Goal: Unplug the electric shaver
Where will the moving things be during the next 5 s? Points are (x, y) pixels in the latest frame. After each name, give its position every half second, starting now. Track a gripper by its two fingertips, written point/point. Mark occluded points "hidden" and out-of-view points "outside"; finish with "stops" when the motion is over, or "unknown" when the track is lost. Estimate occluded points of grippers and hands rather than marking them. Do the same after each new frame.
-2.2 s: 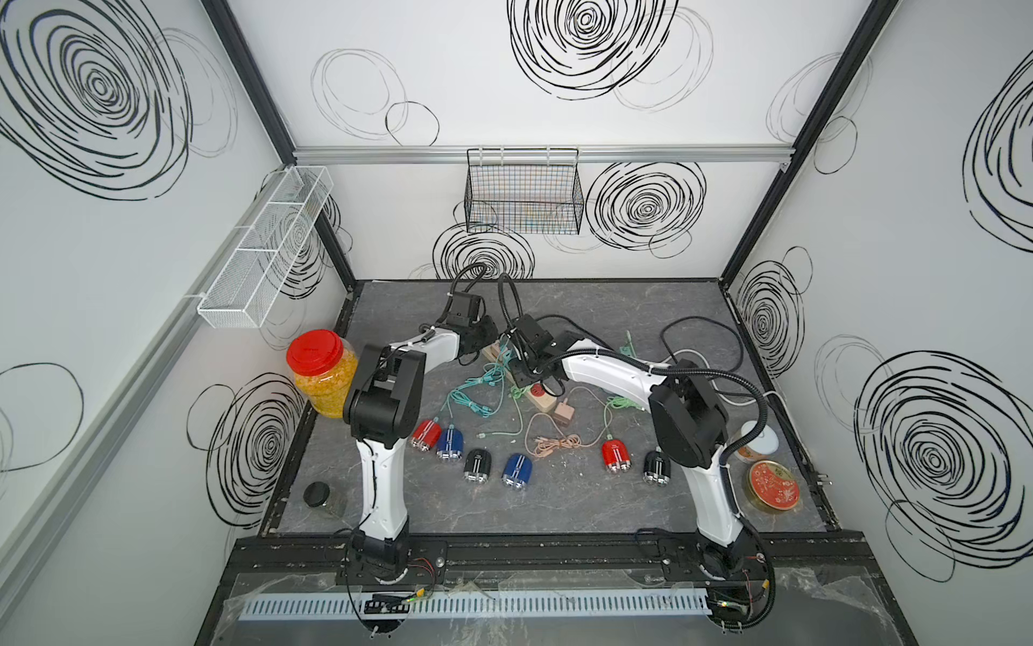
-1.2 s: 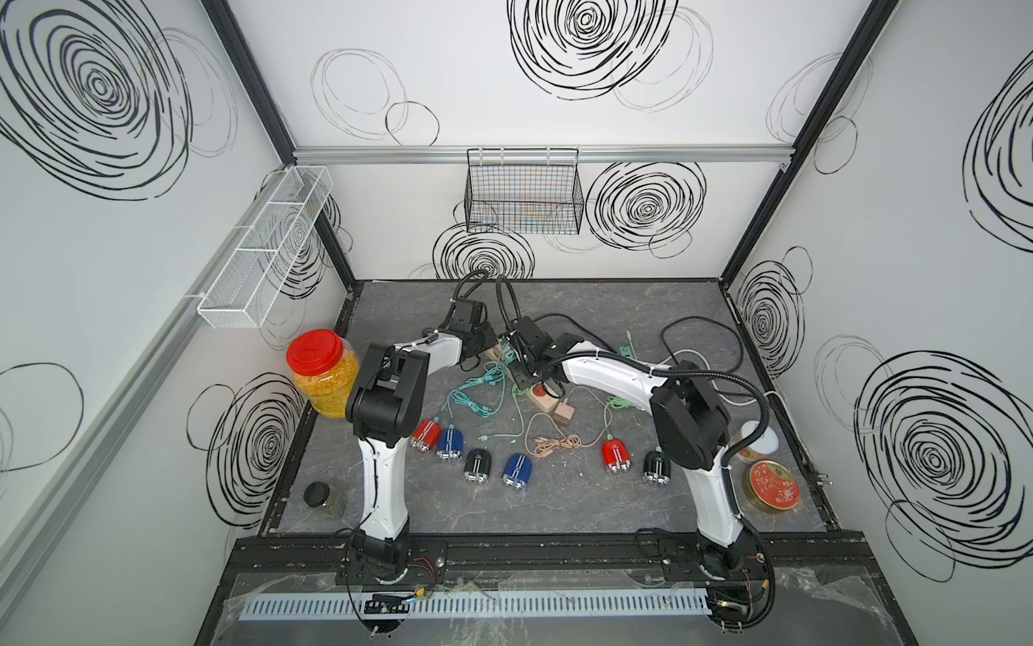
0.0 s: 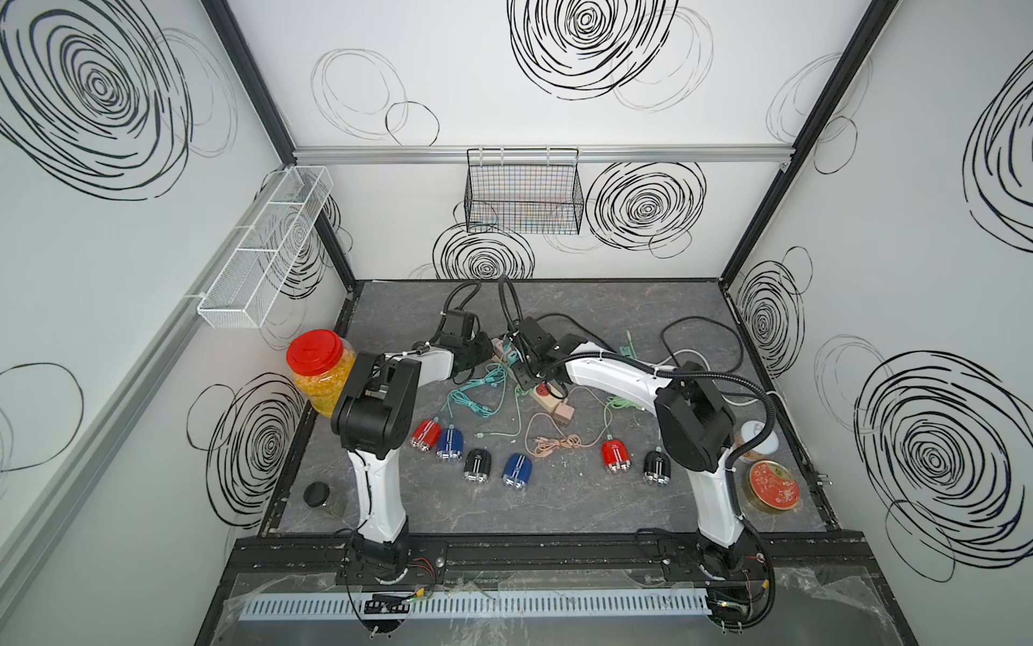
yellow charger plug: hidden hidden hidden hidden hidden hidden hidden (578, 428) (578, 445) (578, 462) (573, 465)
light green charging cable: (512, 405) (517, 404) (528, 406) (545, 410) (554, 416) (560, 422) (563, 425) (575, 436) (581, 455) (587, 475) (589, 481)
left gripper: (489, 355)/(496, 347) (489, 355)/(496, 347) (489, 355)/(496, 347) (486, 355)/(493, 347) (484, 350)/(489, 341) (486, 350)/(492, 341) (528, 381)/(534, 370) (537, 407)/(544, 396) stops
right gripper: (516, 383)/(529, 373) (519, 379)/(532, 369) (527, 373)/(538, 363) (545, 382)/(549, 368) (555, 393)/(557, 377) (563, 407)/(565, 391) (576, 418)/(578, 402) (576, 434)/(581, 418) (577, 451)/(581, 434) (578, 467)/(581, 451) (573, 468)/(576, 452)

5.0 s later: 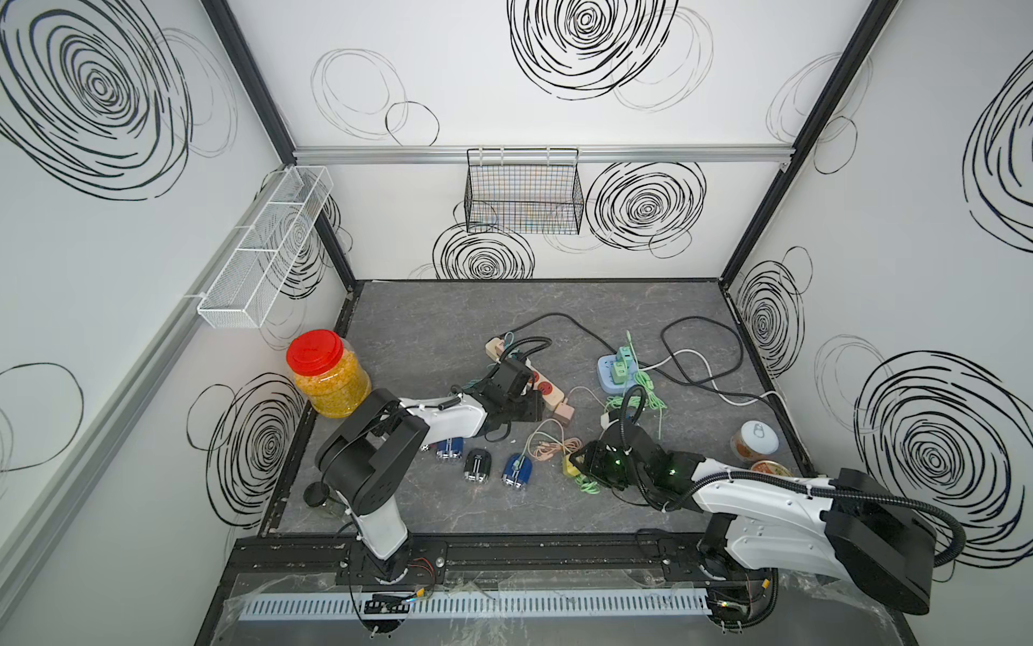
left gripper: (537, 415)/(544, 404) (537, 415)/(544, 404) (537, 413)/(543, 402) (534, 408)/(540, 397) (529, 403)/(535, 392) (523, 400)/(529, 388) (507, 389)/(514, 377) (489, 407)/(497, 401) (471, 432)/(481, 434) (463, 442)/(475, 446) (462, 440)/(475, 445)
right gripper: (573, 468)/(576, 452) (586, 453)/(584, 440) (593, 445)/(589, 432) (586, 458)/(584, 444) (564, 464)/(562, 449) (552, 453)/(552, 439) (558, 426)/(558, 412) (544, 413)/(544, 399) (523, 405)/(524, 392) (511, 405)/(513, 392) (507, 406)/(508, 393)

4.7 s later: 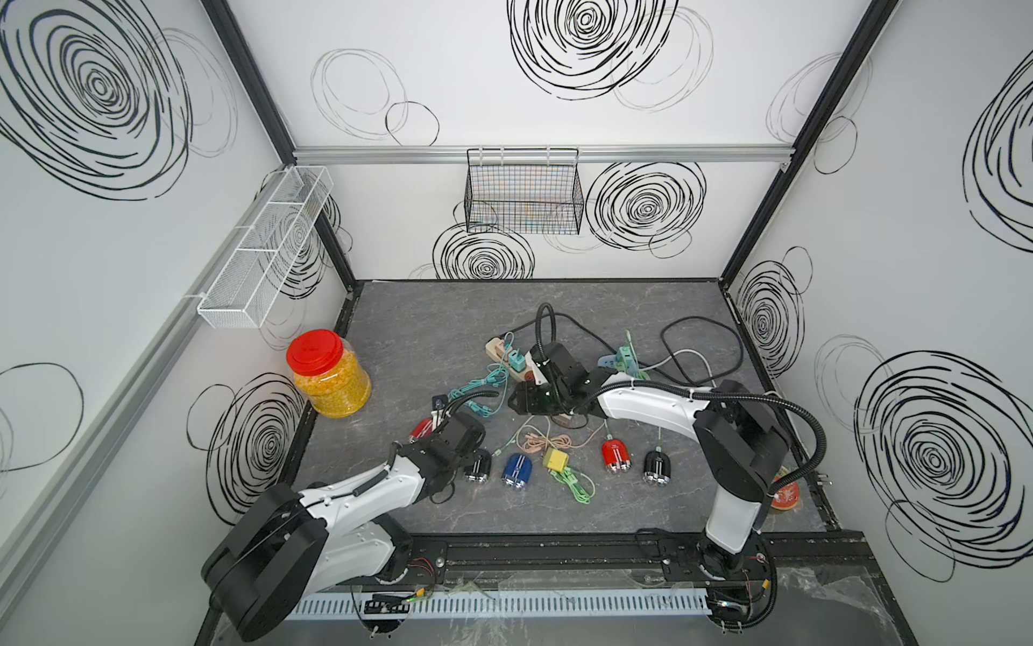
right gripper: (508, 407)/(510, 394) (505, 405)/(507, 392) (501, 401)/(503, 388) (497, 399)/(499, 386) (491, 391)/(494, 380) (482, 396)/(485, 385) (465, 412)/(465, 401) (454, 418)/(454, 408) (455, 416)/(455, 406) (459, 414)/(460, 404) (464, 413)/(465, 403)

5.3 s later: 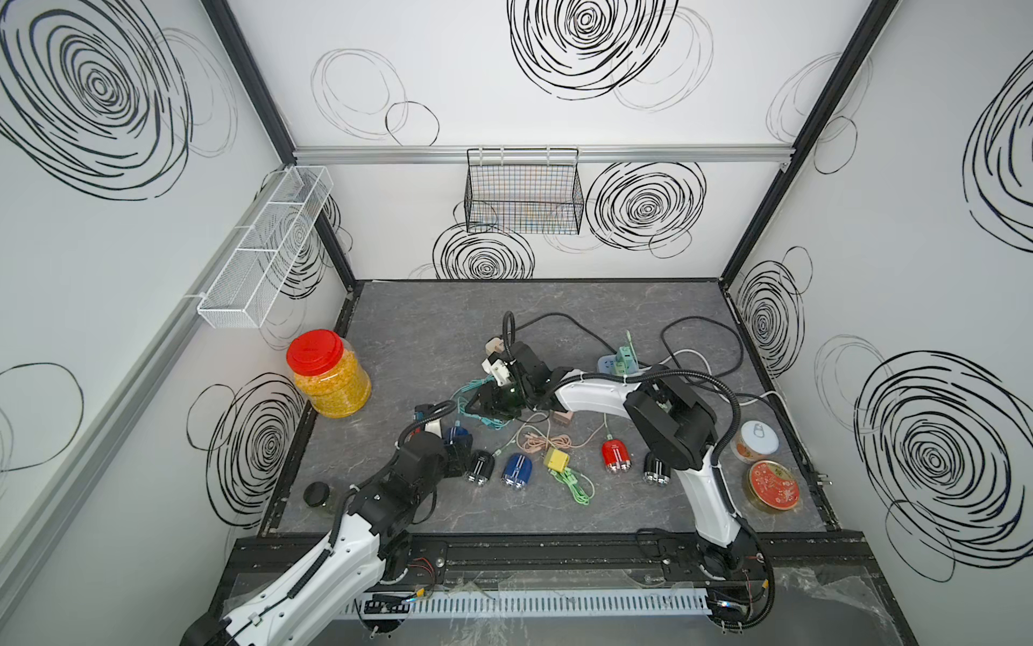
teal charging cable: (476, 404) (480, 408) hidden hidden hidden (492, 399) (501, 407) hidden hidden (504, 410) (509, 414)
right gripper: (467, 412)/(468, 402) (462, 409)/(462, 398) (451, 411)/(451, 400) (447, 415)/(447, 403) (447, 412)/(447, 401) (460, 396)/(460, 386) (473, 411)/(472, 401) (476, 424)/(476, 415) (483, 420)/(483, 411) (502, 412)/(502, 401) (533, 389)/(533, 377)

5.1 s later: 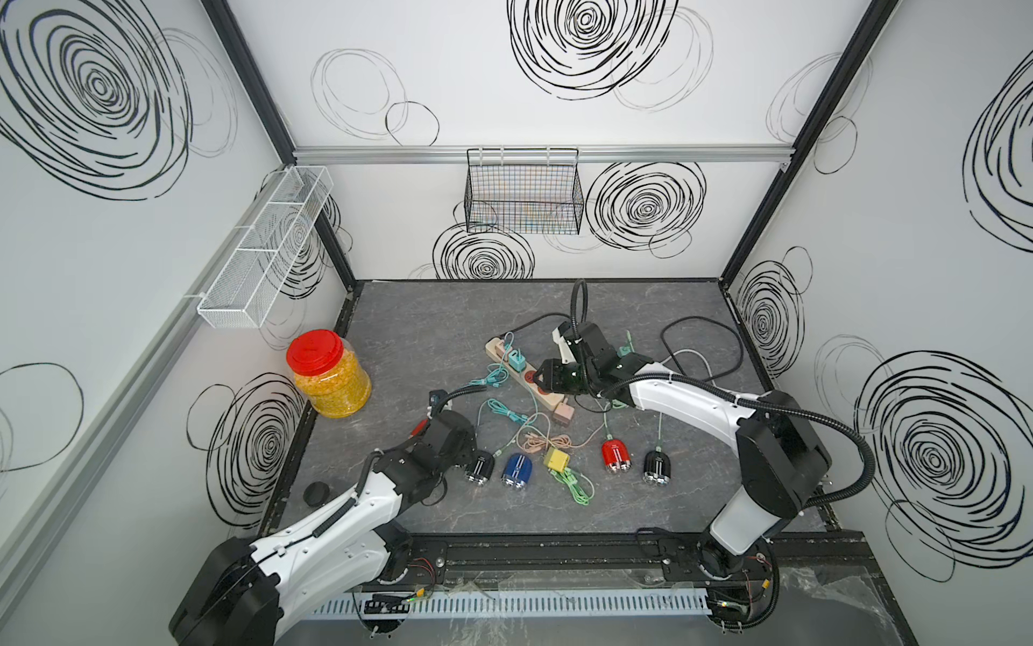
left gripper: (455, 436)/(471, 443) (467, 383)/(479, 378) (478, 346)/(486, 337) (486, 343)/(494, 333) stops
right gripper: (537, 386)/(537, 373) (535, 373)/(534, 359) (519, 366)/(518, 352) (510, 369)/(515, 356) (511, 370)/(519, 357) (512, 370)/(521, 357) stops

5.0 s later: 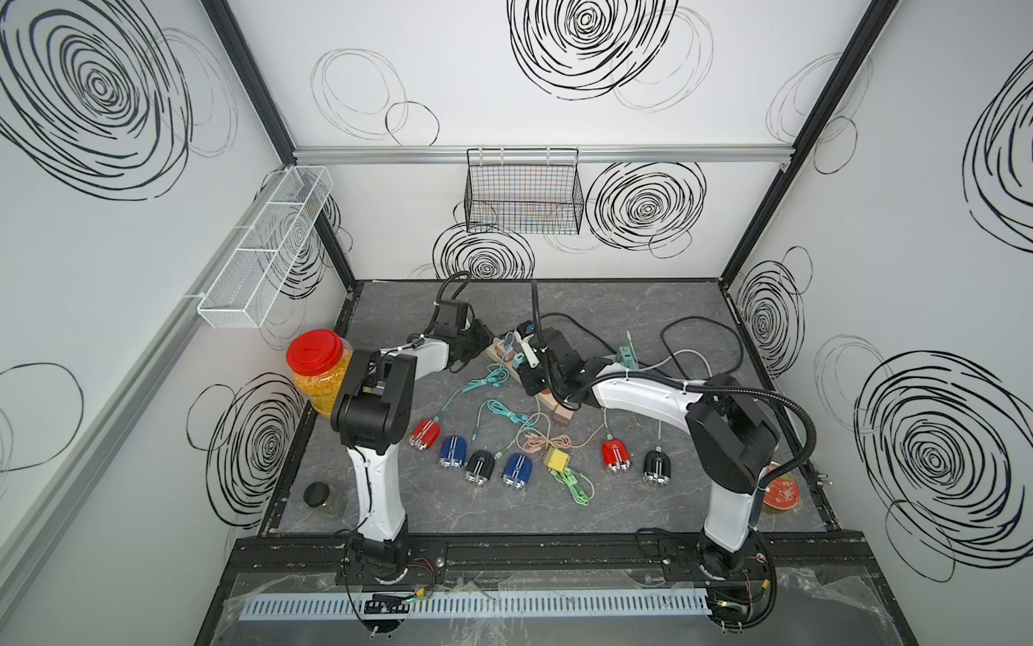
teal charger plug: (521, 363) (512, 385) (499, 412) (500, 408) (502, 399) (505, 390) (507, 392) (491, 412) (492, 414) (496, 411) (500, 410)
teal charging cable: (512, 415) (510, 418) (499, 425) (501, 425) (505, 423) (510, 422) (510, 422) (500, 434) stops
left gripper: (487, 346)/(494, 336) (481, 337)/(487, 327) (475, 336)/(480, 325) stops
right gripper: (518, 373)/(528, 360) (510, 395)/(518, 381) (499, 420)/(505, 405) (499, 416)/(505, 402) (500, 408)/(508, 395) (502, 400)/(510, 387) (503, 402)/(511, 389) (490, 420)/(498, 406) (490, 422)/(498, 407) (496, 418)/(504, 403) (505, 412)/(509, 397)

